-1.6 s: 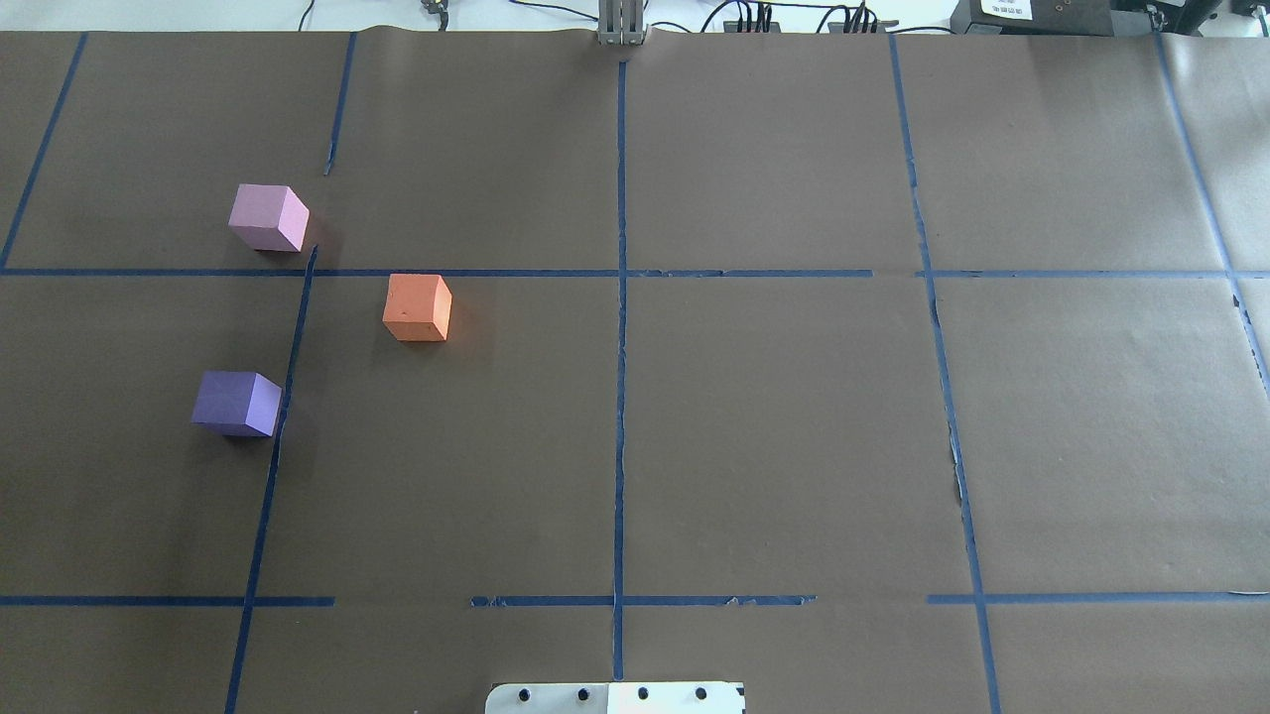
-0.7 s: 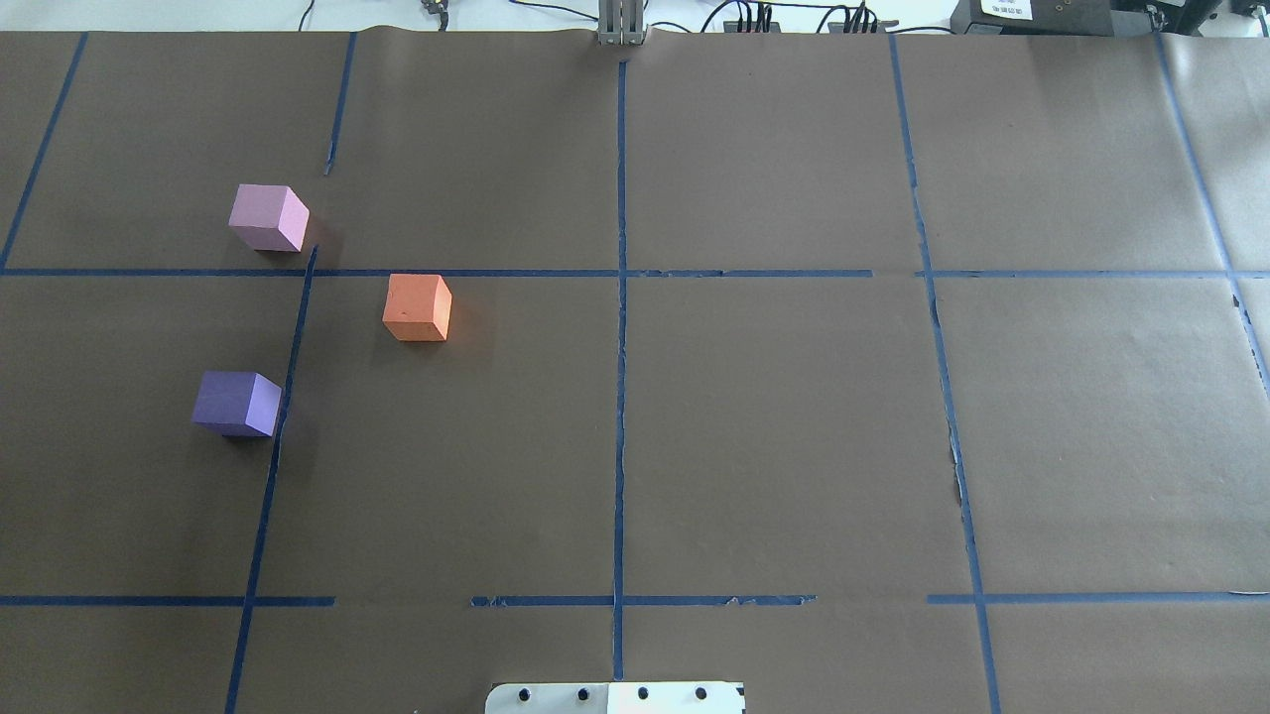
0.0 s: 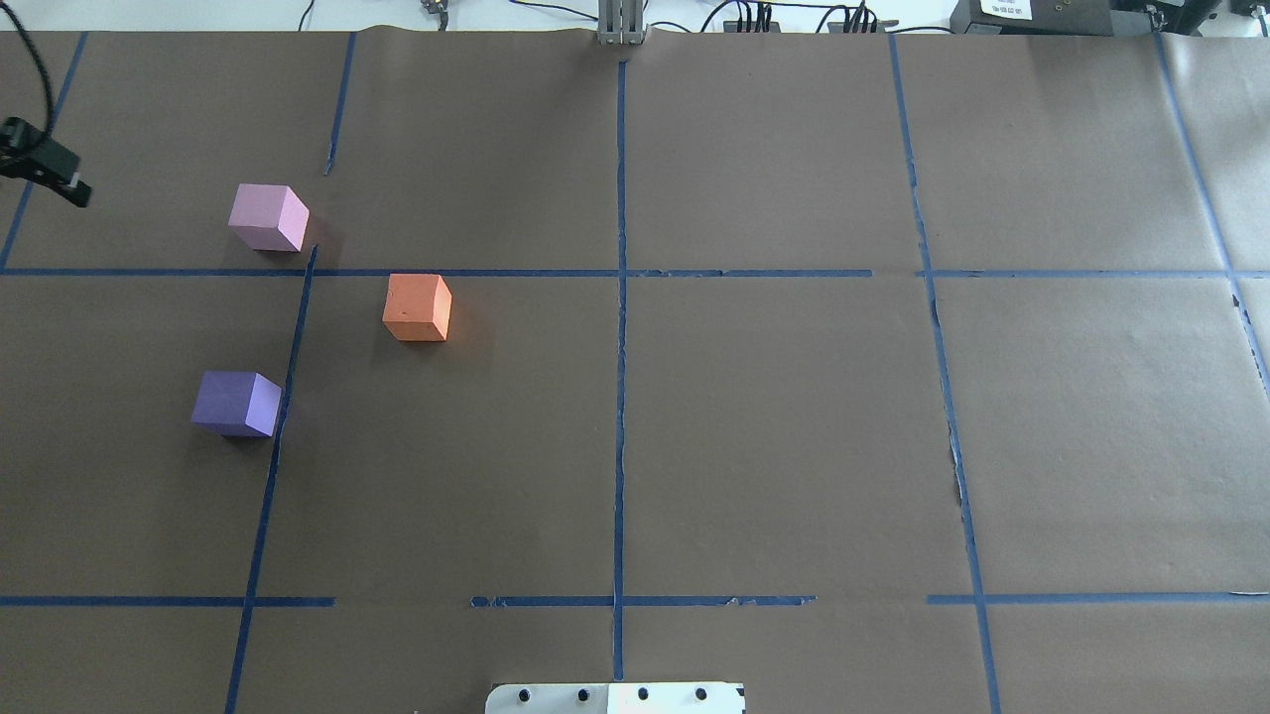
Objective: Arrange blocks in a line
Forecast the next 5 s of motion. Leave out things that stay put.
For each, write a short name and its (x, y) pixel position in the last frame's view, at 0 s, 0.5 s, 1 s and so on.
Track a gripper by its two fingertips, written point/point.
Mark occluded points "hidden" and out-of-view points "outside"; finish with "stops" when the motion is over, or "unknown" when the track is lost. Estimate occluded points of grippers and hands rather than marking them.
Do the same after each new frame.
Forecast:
orange block: (417, 307) (417, 307) (417, 307) (417, 307) (417, 307) (417, 307) (417, 307) (417, 307) (414, 297) (381, 250) (291, 256)
black robot gripper: (2, 202)/(83, 202) (175, 240)/(257, 243) (331, 275)/(415, 280) (355, 276)/(438, 279) (368, 290)/(448, 292) (373, 298)/(451, 300) (376, 303)/(452, 303) (381, 309)/(456, 313) (380, 301)/(444, 305) (347, 254)/(415, 259) (259, 260)/(326, 265)

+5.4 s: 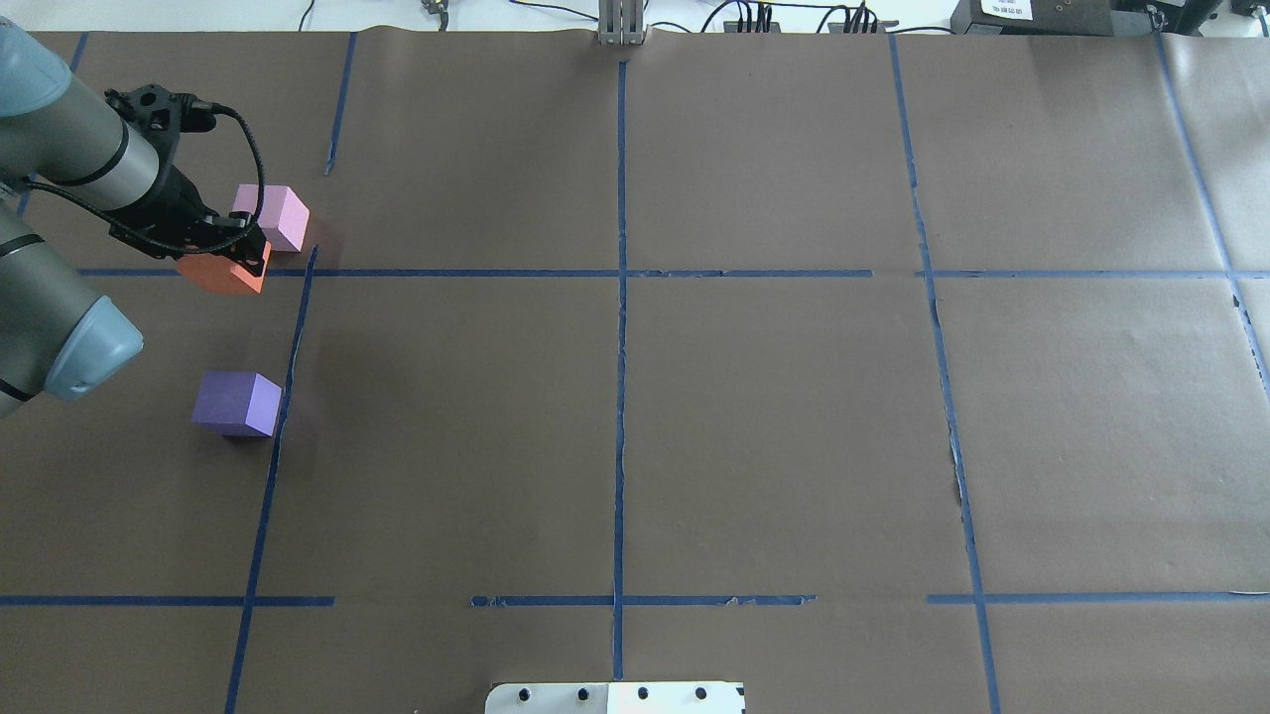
orange block: (222, 260) (222, 277) (240, 291) (253, 301) stops
black robot gripper: (190, 264)/(258, 270) (190, 281)/(255, 288) (208, 295)/(270, 303) (222, 306)/(282, 313) (225, 310)/(287, 316) (223, 310)/(286, 318) (221, 311)/(284, 319) (213, 300)/(283, 306) (205, 287)/(282, 289) (170, 275)/(249, 274) (71, 229)/(155, 226)

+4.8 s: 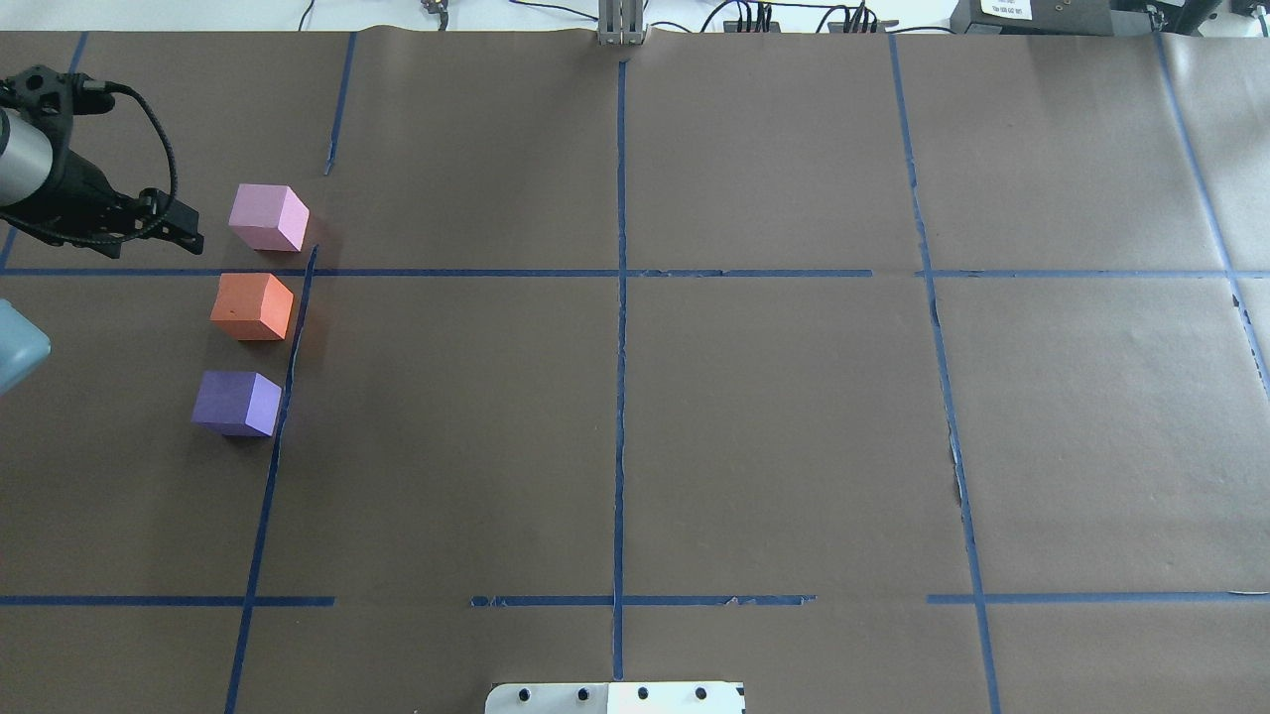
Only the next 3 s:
black robot gripper: (113, 252)/(198, 248) (2, 192)/(85, 190) outside outside outside outside outside

